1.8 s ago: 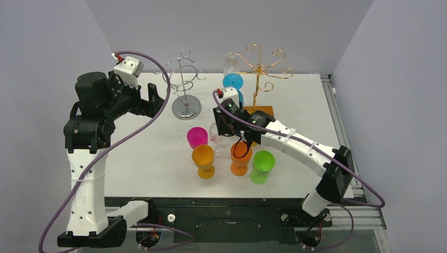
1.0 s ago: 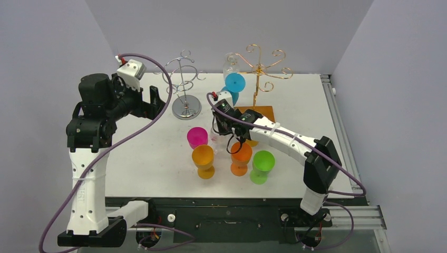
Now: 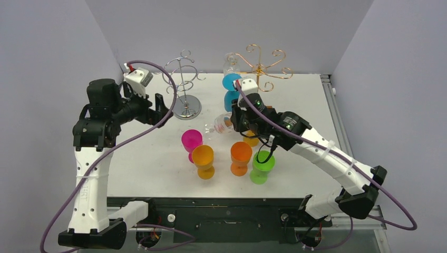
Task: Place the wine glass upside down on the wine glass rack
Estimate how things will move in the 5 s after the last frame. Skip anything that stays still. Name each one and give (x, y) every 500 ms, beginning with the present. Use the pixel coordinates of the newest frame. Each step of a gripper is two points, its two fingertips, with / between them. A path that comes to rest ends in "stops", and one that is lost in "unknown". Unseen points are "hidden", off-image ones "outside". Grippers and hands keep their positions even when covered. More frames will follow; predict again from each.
clear wine glass: (220, 126) (215, 110) (210, 110) (206, 115) (197, 126) (192, 129) (191, 130) (189, 130) (190, 128) (212, 111) (252, 97)
robot's left gripper: (152, 104)/(173, 113) (172, 113)/(188, 124) (184, 114)/(189, 118) (181, 108)/(182, 109) (169, 105)/(169, 107) (171, 103)/(172, 105) (172, 106)/(173, 108) (173, 108)/(173, 110) (166, 95)/(176, 115) (158, 87)/(176, 114) (146, 80)/(171, 103)
robot's right gripper: (231, 119)/(235, 118) (230, 104)/(233, 103) (223, 105)/(226, 104) (221, 118)/(228, 115) (228, 121)/(241, 115) (202, 147)/(212, 130) (192, 156)/(199, 137) (187, 156)/(192, 138) (190, 155)/(195, 140) (207, 135)/(215, 122) (240, 117)/(252, 107)

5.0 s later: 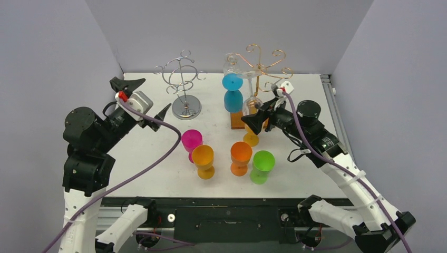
clear wine glass: (252, 96) (273, 94) (281, 93) (272, 95) (265, 97) (264, 97) (265, 99) (266, 99) (269, 98) (266, 96) (268, 94)
robot's left gripper: (146, 79)/(171, 102) (150, 82)/(174, 101) (153, 87)/(175, 105) stops
robot's right gripper: (243, 117)/(255, 106) (272, 112)/(287, 106) (270, 108)/(285, 104) (264, 112)/(278, 106) (257, 111)/(270, 104) (257, 111)/(270, 104) (258, 113)/(272, 105) (260, 114)/(274, 106) (261, 113)/(275, 105) (258, 110)/(271, 102) (258, 106)/(272, 98)

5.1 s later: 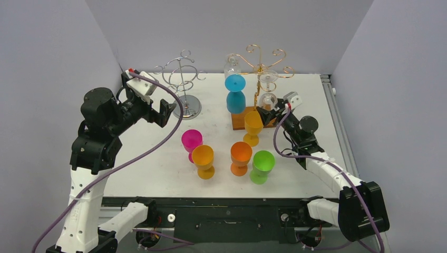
yellow-orange wine glass: (254, 127) (254, 127) (254, 127) (254, 127) (254, 127) (254, 127) (254, 127) (254, 127) (254, 128) (252, 130) (244, 126)
robot's right gripper: (259, 106)/(272, 98) (262, 104)/(275, 97) (259, 108)/(272, 101) (260, 109)/(275, 103) (264, 120)/(280, 117) (250, 130)/(260, 128) (247, 132)/(257, 129) (243, 128)/(254, 124) (241, 129)/(250, 124) (242, 128)/(244, 127) (235, 132)/(237, 132)

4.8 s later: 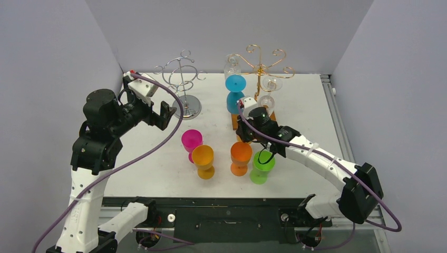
yellow-orange wine glass: (249, 130) (235, 117) (219, 105) (214, 104) (208, 111) (201, 113) (192, 121) (187, 128) (183, 129) (180, 131) (181, 132)
robot's left gripper: (154, 91)/(176, 108) (158, 99)/(179, 114) (172, 111)/(189, 122) (176, 116)/(191, 130) (184, 116)/(193, 122) (177, 105)/(178, 106) (168, 101)/(169, 102) (173, 103)/(174, 105) (169, 102)/(171, 104) (164, 100)/(166, 103) (163, 101)/(165, 103)
robot's right gripper: (236, 132)/(238, 131) (234, 116)/(235, 116) (219, 104)/(220, 102) (215, 104)/(216, 103) (204, 114)/(205, 113) (207, 127)/(221, 112) (209, 127)/(222, 110) (191, 149)/(199, 130) (183, 150)/(189, 130) (181, 153)/(180, 134) (182, 157)/(175, 142)

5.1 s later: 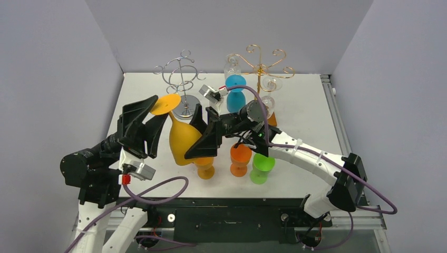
yellow-orange wine glass: (181, 133) (222, 100) (294, 74) (313, 72) (294, 77) (284, 80) (282, 83) (283, 85) (285, 86) (288, 85) (289, 85)
robot's left gripper: (159, 96)/(170, 106) (158, 82)/(178, 108) stops
robot's right gripper: (184, 155)/(177, 142) (212, 96)/(217, 84) (293, 69)/(308, 69) (300, 80)/(316, 81) (284, 89)/(299, 87) (273, 91)/(287, 87) (273, 97)/(287, 92) (275, 98)/(290, 93) (275, 99)/(289, 93) (279, 96)/(294, 91) (278, 97)/(295, 93)

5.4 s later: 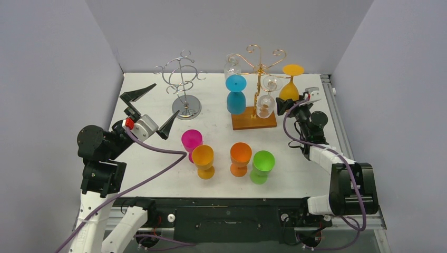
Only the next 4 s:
robot's left gripper: (157, 84)/(179, 109) (157, 84)/(179, 109) (157, 84)/(179, 108) (156, 82)/(179, 106) (176, 65)/(196, 86) (238, 31)/(250, 46) (257, 63)/(264, 73) (263, 66)/(266, 70) (263, 66)/(264, 67)
robot's right gripper: (278, 97)/(295, 94) (277, 99)/(294, 97) (277, 98)/(293, 97) (277, 96)/(293, 97) (275, 100)/(292, 100) (275, 101)/(292, 101) stops

